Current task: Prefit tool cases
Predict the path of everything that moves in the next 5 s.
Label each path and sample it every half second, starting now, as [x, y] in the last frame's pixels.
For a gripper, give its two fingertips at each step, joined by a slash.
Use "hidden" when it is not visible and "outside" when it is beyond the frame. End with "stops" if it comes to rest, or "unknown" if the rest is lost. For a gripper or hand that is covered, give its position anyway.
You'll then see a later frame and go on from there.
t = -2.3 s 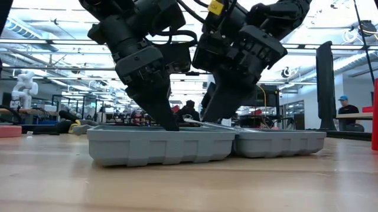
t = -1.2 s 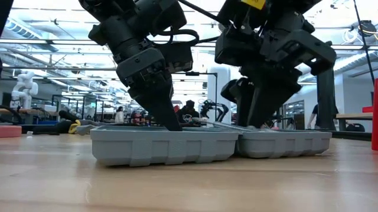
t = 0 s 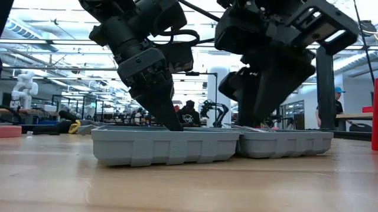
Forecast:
gray plastic tool case: [211, 145] [206, 145] [207, 145] [191, 147] [188, 147] [188, 147] [188, 147] [188, 147] [188, 147] [188, 147] [178, 148]
clear tester screwdriver with orange cap: [249, 130] [245, 128] [268, 117] [265, 97] [254, 129] hidden hidden hidden hidden hidden hidden
robot's left gripper: [173, 145]/[173, 145] [174, 145]/[174, 145] [177, 143]/[177, 143] [163, 134]/[163, 134] [169, 112]/[169, 112] [145, 120]/[145, 120] [139, 89]/[139, 89] [124, 65]/[124, 65] [149, 105]/[149, 105] [151, 104]/[151, 104] [157, 102]/[157, 102]
robot's right gripper: [259, 118]/[244, 124] [250, 139]/[238, 144] [236, 109]/[235, 110] [244, 99]/[244, 99] [226, 106]/[227, 107] [247, 116]/[247, 116] [246, 113]/[244, 114] [256, 112]/[252, 114] [257, 124]/[253, 123] [254, 145]/[248, 141] [249, 145]/[249, 145]

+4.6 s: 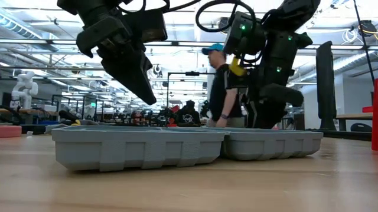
gray plastic tool case: [188, 147] [176, 148] stops
clear tester screwdriver with orange cap: hidden hidden [251, 112] [224, 95] [210, 107] [214, 119] [211, 123] [210, 123] hidden hidden hidden
robot's left gripper: [152, 104]/[152, 104] [158, 102]/[157, 102] [157, 102]/[157, 102] [142, 79]/[141, 79] [113, 73]/[112, 73] [108, 78]/[107, 78] stops
robot's right gripper: [254, 151]/[250, 147] [250, 140]/[250, 140] [262, 113]/[263, 114] [217, 91]/[219, 94] [218, 108]/[222, 109] [225, 124]/[230, 124] [218, 125]/[226, 126] [213, 124]/[225, 126] [210, 107]/[225, 110] [205, 119]/[205, 119] [202, 125]/[202, 125]

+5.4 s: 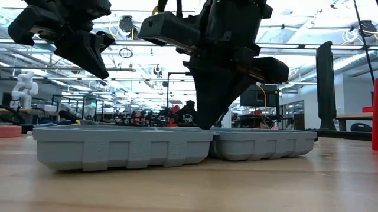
gray plastic tool case: [175, 147] [170, 144] [169, 146] [169, 147] [169, 147] [169, 147] [169, 147] [169, 147] [169, 147] [162, 147] [153, 147]
robot's left gripper: [105, 79]/[105, 79] [105, 79]/[105, 79] [108, 77]/[107, 77] [137, 68]/[136, 68] [160, 90]/[160, 90] [167, 80]/[167, 80] [178, 68]/[177, 68] [176, 69]/[177, 69] [178, 63]/[178, 63] stops
robot's right gripper: [205, 125]/[205, 125] [204, 144]/[204, 144] [217, 88]/[217, 88] [245, 94]/[245, 94] [268, 103]/[268, 103] [241, 93]/[241, 93] [233, 95]/[233, 95] [210, 108]/[210, 108] [203, 113]/[203, 113] [205, 116]/[205, 116] [195, 132]/[195, 132]

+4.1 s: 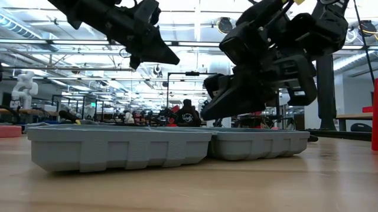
gray plastic tool case: [169, 147] [160, 147] [151, 148] [145, 148] [143, 148] [142, 148] [138, 148] stops
robot's left gripper: [178, 62]/[178, 62] [177, 62]/[178, 61] [177, 60]/[177, 59] [177, 59]/[177, 59] [177, 59]/[177, 59] [177, 59]/[177, 58] [177, 58]/[177, 57] [175, 58]/[175, 57] [170, 56]/[170, 55] [169, 55]/[170, 54] [163, 29]/[163, 28]
robot's right gripper: [204, 115]/[204, 115] [206, 116]/[206, 116] [195, 131]/[195, 131] [190, 123]/[190, 123] [188, 106]/[188, 106] [187, 124]/[187, 124] [189, 131]/[189, 131] [210, 72]/[210, 72] [280, 109]/[275, 109] [292, 150]/[283, 147] [263, 106]/[263, 106]

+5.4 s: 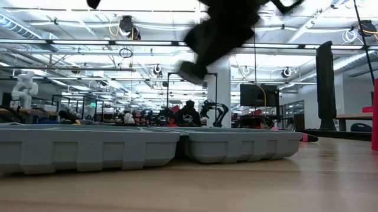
gray plastic tool case: [136, 148] [136, 148] [136, 148] [138, 149] [144, 150] [154, 150] [154, 150] [155, 149] [157, 149] [158, 149] [160, 149]
black and red bit holder: [193, 72] [96, 103] [50, 110] [47, 121] [54, 127] [70, 127] [70, 127] [72, 128] [77, 130] [77, 129] [80, 129]
robot's left gripper: outside outside outside outside outside outside outside outside outside outside [112, 1]/[112, 0]
robot's right gripper: [192, 67]/[192, 68] [94, 95]/[93, 96] [44, 103]/[44, 103] [39, 129]/[39, 129] [43, 134]/[46, 135] [66, 97]/[68, 102] [23, 60]/[30, 66] [37, 97]/[37, 97] [34, 81]/[34, 81] [77, 103]/[77, 103] [101, 148]/[101, 148]

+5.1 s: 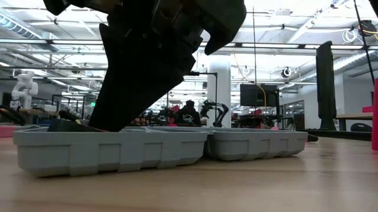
gray plastic tool case: [161, 149] [161, 149] [161, 149] [162, 148] [163, 148] [165, 148] [167, 147] [174, 147] [172, 147] [171, 147] [169, 147]
robot's left gripper: [113, 1]/outside [113, 1]/outside [113, 1]/outside [113, 1]/[113, 0] [113, 1]/[113, 0] [113, 1]/[113, 0] [113, 1]/[113, 0] [114, 1]/[114, 0] [114, 1]/[114, 0] [115, 2]/[115, 1] [137, 29]/[137, 29]
robot's right gripper: [98, 144]/[98, 144] [80, 114]/[80, 114] [54, 95]/[54, 95] [46, 140]/[46, 140] [45, 106]/[45, 106] [83, 118]/[83, 118] [98, 139]/[98, 139] [85, 107]/[85, 107] [73, 121]/[73, 121] [150, 87]/[150, 87] [244, 76]/[244, 76]

